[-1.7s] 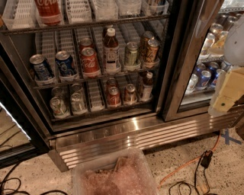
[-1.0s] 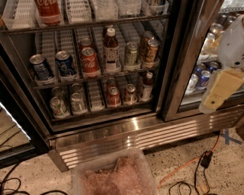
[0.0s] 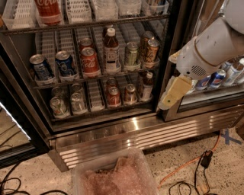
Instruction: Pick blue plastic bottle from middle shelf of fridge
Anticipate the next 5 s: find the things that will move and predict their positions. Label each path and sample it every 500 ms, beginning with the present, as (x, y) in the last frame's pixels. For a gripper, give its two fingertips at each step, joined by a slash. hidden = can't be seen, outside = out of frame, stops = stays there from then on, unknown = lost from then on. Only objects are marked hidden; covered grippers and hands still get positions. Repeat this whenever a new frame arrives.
robot gripper: (162, 107)/(170, 59) (156, 106)/(166, 60) (147, 105)/(159, 62) (137, 102)/(152, 62) (131, 100)/(148, 61) (126, 99)/(146, 61) (125, 99)/(145, 62) (122, 99)/(143, 63) (118, 99)/(140, 65) (114, 98)/(137, 65) (109, 99)/(133, 67)

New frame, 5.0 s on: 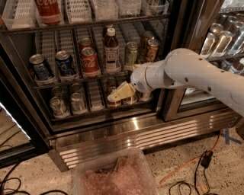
robot gripper: (109, 99)/(133, 67) (107, 96)/(132, 66) (103, 95)/(128, 65) (100, 93)/(126, 65) (97, 90)/(124, 63) (94, 87)/(123, 62) (92, 85)/(122, 61) (91, 83)/(121, 59) (92, 80)/(121, 59) (95, 77)/(120, 58) (97, 74)/(120, 58)

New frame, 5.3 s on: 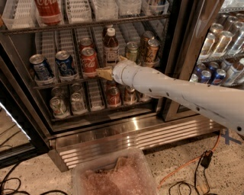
robot gripper: (96, 71)/(120, 57) (98, 66)/(118, 54) (100, 63)/(116, 54) (100, 63)/(116, 54) (101, 63)/(115, 54) (101, 64)/(115, 54) (101, 63)/(115, 53) (101, 63)/(115, 53) (101, 62)/(115, 52) stops

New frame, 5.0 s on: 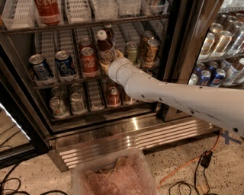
tea bottle with pale blue label: (108, 53) (109, 53) (109, 52) (108, 54) (107, 56) (108, 57) (110, 58) (112, 60) (115, 62) (116, 65) (117, 67)
tea bottle with white cap: (109, 43) (110, 43) (110, 44) (111, 47) (112, 49) (112, 51) stops
robot gripper: (100, 62)/(115, 50) (101, 62)/(116, 49) (101, 61)/(117, 48) (101, 65)/(116, 51) (100, 70)/(115, 54) (101, 73)/(115, 56) (104, 74)/(118, 56) (107, 75)/(120, 58) (109, 77)/(123, 60) (111, 80)/(124, 63) (111, 82)/(125, 66)

